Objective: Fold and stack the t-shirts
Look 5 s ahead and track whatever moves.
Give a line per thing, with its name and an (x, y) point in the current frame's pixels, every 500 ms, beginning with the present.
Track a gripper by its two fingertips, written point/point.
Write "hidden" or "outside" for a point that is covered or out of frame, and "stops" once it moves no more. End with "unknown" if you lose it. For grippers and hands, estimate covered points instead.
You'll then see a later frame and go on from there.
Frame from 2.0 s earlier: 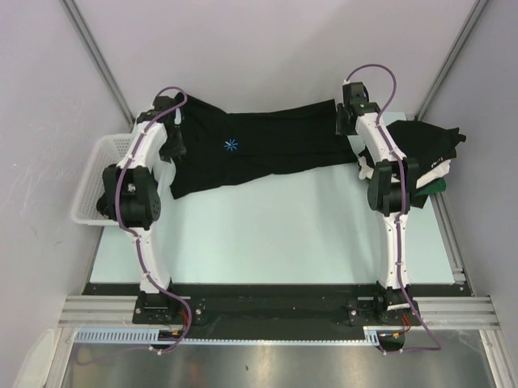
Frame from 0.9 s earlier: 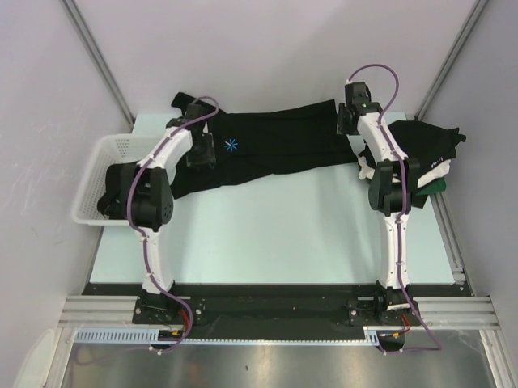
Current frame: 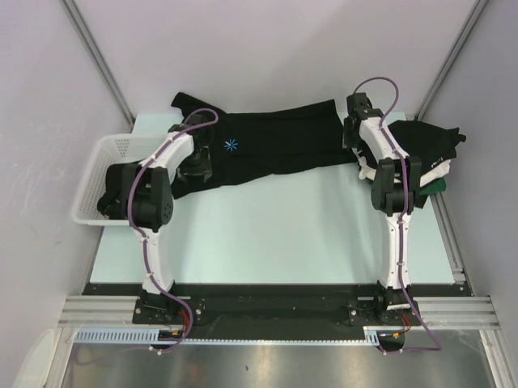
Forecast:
black t-shirt with blue star print: (254, 147) (254, 147) (254, 147) (254, 147) (254, 147) (254, 147) (253, 148) (252, 149) (255, 153) (258, 158) (260, 163)
robot's left gripper: (187, 182)/(204, 180) (181, 183)/(198, 182) (181, 184)/(198, 182) (172, 184)/(190, 182) (172, 187)/(190, 185) (178, 193)/(190, 191) (179, 193)/(179, 193) (175, 195)/(175, 195) (174, 196)/(174, 196) (170, 199)/(170, 199) (168, 200)/(168, 200)
robot's right gripper: (350, 150)/(358, 150) (354, 154)/(362, 155) (352, 159)/(356, 160) (352, 159)/(352, 159) (353, 160)/(353, 160) (352, 160)/(352, 160) (349, 163)/(349, 163) (341, 168)/(341, 168) (352, 183)/(352, 183) (360, 184)/(360, 184) (364, 188)/(364, 188)

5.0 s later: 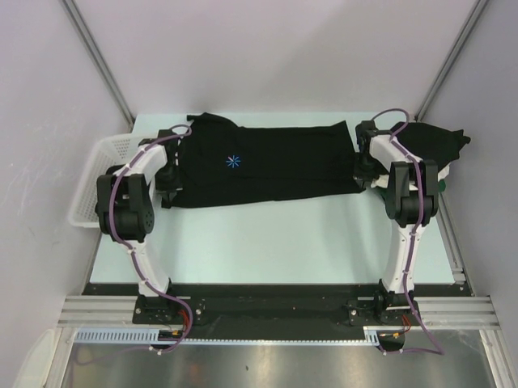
robot's left gripper: (168, 201)/(168, 201) (166, 205)/(166, 205) (163, 205)/(166, 205) (159, 204)/(171, 204) (158, 199)/(170, 198) (158, 196)/(170, 195) (166, 199)/(178, 199) (166, 199)/(178, 199) (163, 209)/(180, 209) (169, 212)/(187, 209) (178, 210)/(196, 203)
robot's right gripper: (364, 189)/(364, 189) (364, 191)/(364, 191) (363, 194)/(364, 194) (361, 182)/(365, 182) (357, 181)/(361, 181) (356, 186)/(360, 186) (357, 187)/(357, 187) (356, 172)/(356, 172) (356, 180)/(358, 180) stops

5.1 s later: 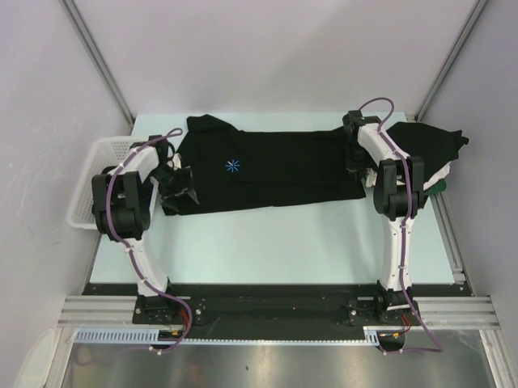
robot's left gripper: (178, 209)/(196, 202) (183, 207)/(200, 198) (184, 208)/(203, 198) (183, 209)/(205, 200) (187, 210)/(209, 202) (191, 208)/(214, 202) (192, 190)/(215, 186) (192, 192)/(214, 189) (197, 191)/(207, 190) (200, 189)/(200, 189) (199, 181)/(199, 181)

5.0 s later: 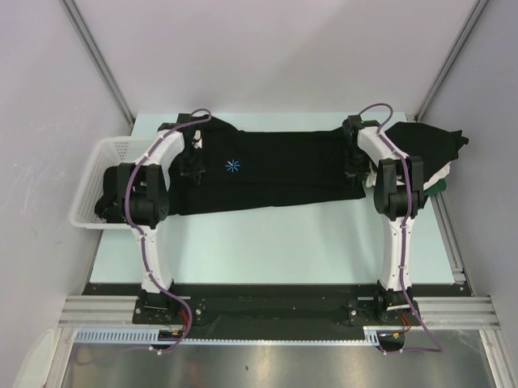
robot's left gripper: (198, 182)/(198, 182) (204, 167)/(204, 167) (208, 161)/(208, 161) (209, 151)/(209, 151) (208, 141)/(212, 141) (205, 144)/(217, 143) (208, 149)/(221, 148) (207, 148)/(221, 147) (208, 152)/(223, 152) (210, 153)/(224, 152) (212, 155)/(226, 154)

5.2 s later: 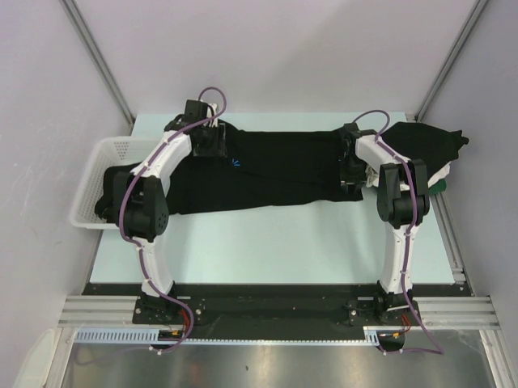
robot's left gripper: (212, 155)/(226, 155) (212, 155)/(227, 155) (213, 156)/(227, 156) (213, 156)/(227, 156) (213, 157)/(228, 157) (213, 158)/(228, 158) (213, 158)/(228, 158) (212, 160)/(227, 160) (211, 164)/(226, 164) (210, 167)/(225, 167) (210, 169)/(225, 169)
robot's right gripper: (348, 192)/(354, 192) (348, 192)/(348, 192) (346, 183)/(346, 183) (346, 183)/(349, 183) (346, 191)/(351, 191) (348, 191)/(348, 191) (350, 178)/(350, 178) (350, 164)/(350, 164) (352, 160)/(352, 160) (349, 155)/(349, 155) (348, 151)/(348, 151)

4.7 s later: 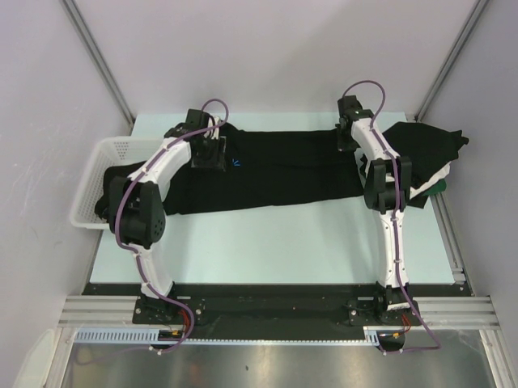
robot's left gripper: (210, 168)/(225, 169) (210, 169)/(225, 169) (212, 169)/(227, 169) (211, 156)/(229, 156) (212, 141)/(231, 142) (212, 143)/(234, 144) (212, 147)/(233, 147) (210, 146)/(234, 145) (202, 136)/(224, 130) (200, 124)/(218, 115) (188, 114)/(205, 101)
robot's right gripper: (348, 154)/(348, 154) (347, 148)/(347, 148) (346, 142)/(353, 141) (342, 122)/(356, 122) (340, 127)/(353, 128) (338, 124)/(345, 125) (340, 123)/(340, 123) (346, 122)/(346, 122) (351, 120)/(351, 120) (351, 127)/(351, 127) (352, 125)/(352, 125)

